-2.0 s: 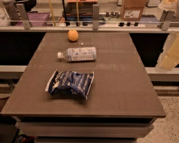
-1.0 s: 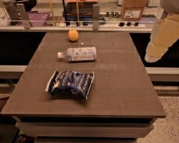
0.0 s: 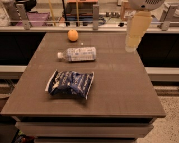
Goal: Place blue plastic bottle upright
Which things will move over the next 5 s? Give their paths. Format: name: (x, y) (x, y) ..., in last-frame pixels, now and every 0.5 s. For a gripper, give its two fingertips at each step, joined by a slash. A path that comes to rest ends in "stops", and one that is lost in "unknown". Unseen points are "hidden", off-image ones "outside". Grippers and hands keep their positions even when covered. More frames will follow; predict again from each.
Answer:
robot gripper with yellow fingers: (130, 50)/(125, 0) (124, 48)/(116, 1) (118, 47)/(111, 2) (109, 46)/(102, 5) (98, 47)/(91, 10) (92, 51)/(87, 17) (88, 56)/(84, 25) (88, 59)/(85, 29) (88, 59)/(86, 30) (86, 58)/(84, 31) (82, 60)/(80, 33)

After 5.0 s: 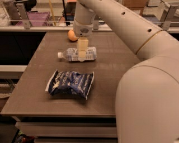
clear plastic water bottle: (78, 54) (78, 55) (78, 56) (78, 57) (78, 57) (79, 56) (81, 54) (86, 50) (89, 45) (87, 38) (83, 34)
robot gripper with yellow fingers: (82, 60)/(80, 33) (80, 62)/(79, 39) (78, 63)/(77, 46) (76, 64)/(76, 50) (76, 63)/(75, 51) (76, 63)/(76, 51) (79, 61)/(80, 49) (83, 56)/(84, 44) (86, 51)/(87, 39) (84, 44)/(85, 32) (80, 40)/(81, 28)

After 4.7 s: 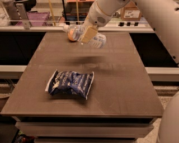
clear plastic water bottle: (85, 36) (81, 33) (79, 34) (77, 36) (76, 39) (77, 36) (79, 33) (79, 30) (76, 30) (73, 32) (70, 35)
robot gripper with yellow fingers: (83, 42)/(84, 30) (79, 39)/(79, 27) (76, 40)/(77, 28) (74, 42)/(74, 31) (71, 44)/(72, 33) (73, 41)/(74, 31) (74, 37)/(75, 28) (74, 35)/(75, 27) (71, 35)/(72, 27) (68, 37)/(69, 28) (65, 40)/(67, 32)

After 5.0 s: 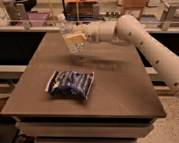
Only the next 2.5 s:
clear plastic water bottle: (70, 35) (71, 39) (72, 40) (71, 40) (61, 44) (52, 48)
robot gripper with yellow fingers: (65, 40)/(67, 32) (67, 43)/(68, 35) (67, 44)/(69, 36) (66, 44)/(68, 35) (65, 47)/(73, 31) (64, 51)/(77, 28)

